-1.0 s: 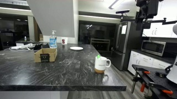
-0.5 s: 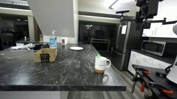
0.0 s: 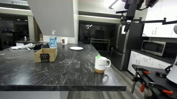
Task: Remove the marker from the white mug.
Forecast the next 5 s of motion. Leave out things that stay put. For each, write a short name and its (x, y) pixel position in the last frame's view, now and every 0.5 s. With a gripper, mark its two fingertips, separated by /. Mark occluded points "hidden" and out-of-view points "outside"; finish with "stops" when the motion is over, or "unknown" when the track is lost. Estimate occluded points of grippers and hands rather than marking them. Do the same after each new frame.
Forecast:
green and white marker: (100, 61) (100, 61) (100, 61) (100, 61) (100, 61) hidden hidden hidden hidden hidden (105, 51)
gripper: (125, 32)/(127, 29) (115, 44)/(110, 43) (109, 51)/(103, 52) (107, 56)/(101, 57) (105, 57)/(101, 58) (102, 56)/(99, 56) (101, 58)/(98, 58) (101, 60)/(98, 60) (100, 61)/(98, 61) (99, 60)/(98, 60) (103, 50)/(102, 51)

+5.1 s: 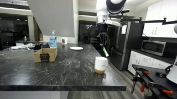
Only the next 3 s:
green and white marker: (105, 51) (94, 49) (86, 54) (81, 61) (77, 67) stops
gripper: (103, 49)/(102, 49) (93, 46)/(92, 46) (83, 50)/(82, 50) (81, 55)/(79, 55) (80, 53)/(74, 52) (83, 45)/(76, 44) (92, 40)/(86, 41)

